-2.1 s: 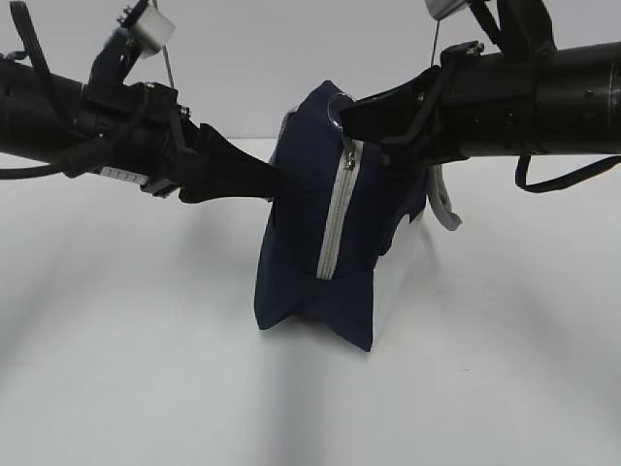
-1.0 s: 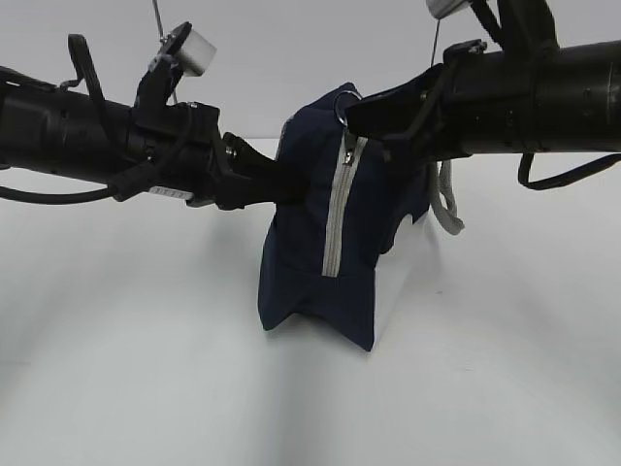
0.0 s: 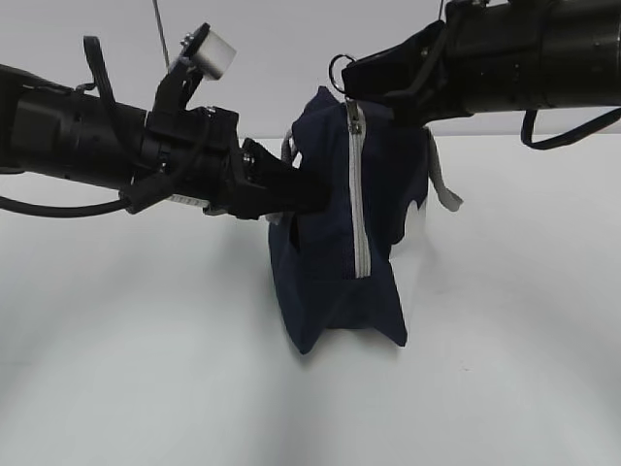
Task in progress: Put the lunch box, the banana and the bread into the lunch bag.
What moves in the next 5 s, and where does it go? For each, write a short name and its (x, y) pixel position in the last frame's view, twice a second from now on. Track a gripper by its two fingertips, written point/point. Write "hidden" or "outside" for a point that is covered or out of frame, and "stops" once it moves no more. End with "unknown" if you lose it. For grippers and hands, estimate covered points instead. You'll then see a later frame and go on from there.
navy lunch bag with grey zipper: (350, 215) (350, 224) (352, 230) (353, 233) (351, 239) (349, 247) (349, 250) stops
robot's left gripper: (335, 199)/(335, 199) (331, 217)/(331, 217) (331, 231)/(331, 232) (331, 235)/(332, 235) (285, 201)/(309, 187) (277, 202)/(301, 159) (289, 202)/(311, 165) (298, 200)/(320, 165) (321, 212)/(334, 197) (325, 206)/(326, 206) (325, 217)/(326, 217)
robot's right gripper: (345, 80)/(345, 80) (366, 70)/(366, 70) (353, 92)/(353, 92) (365, 91)/(365, 91) (351, 101)/(351, 101) (350, 120)/(350, 120) (352, 119)/(352, 119) (351, 133)/(351, 133) (352, 132)/(352, 132) (356, 118)/(356, 118) (341, 100)/(341, 100)

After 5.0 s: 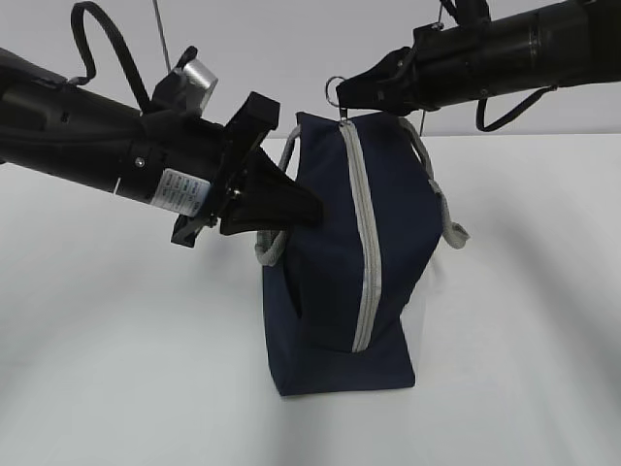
navy lunch bag with grey zipper: (349, 252) (350, 255) (350, 267) (348, 268) (348, 268) (348, 268) (347, 269) (349, 270) (351, 272) (356, 272) (360, 268)
robot's left gripper: (325, 217)/(326, 217) (325, 239)/(326, 238) (325, 249)/(327, 248) (238, 192)/(262, 142) (242, 131)/(261, 90) (305, 149)/(330, 116) (309, 145)/(312, 141) (312, 144)/(313, 143) (323, 148)/(323, 148) (323, 131)/(324, 131) (328, 128)/(329, 128)
robot's right gripper: (341, 100)/(341, 100) (331, 91)/(331, 91) (323, 108)/(323, 108) (323, 110)/(323, 110) (326, 117)/(326, 117) (327, 118)/(327, 118) (332, 120)/(332, 120) (345, 117)/(345, 117) (332, 118)/(332, 118) (328, 131)/(328, 131) (330, 136)/(330, 136)

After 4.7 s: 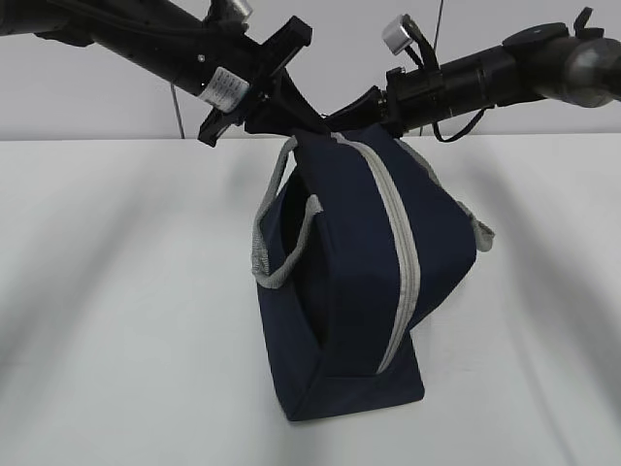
robot's left gripper: (325, 130)/(325, 130) (328, 121)/(328, 120) (328, 118)/(329, 118) (305, 131)/(335, 107) (210, 115)/(244, 99) (133, 108)/(174, 101) (47, 169)/(92, 171) outside/(0, 226) outside outside outside
robot's right gripper: (328, 132)/(328, 132) (334, 146)/(334, 146) (335, 148)/(335, 148) (328, 122)/(335, 113) (350, 92)/(368, 102) (394, 80)/(423, 90) (437, 101)/(473, 105) (512, 185)/(555, 183) outside outside outside

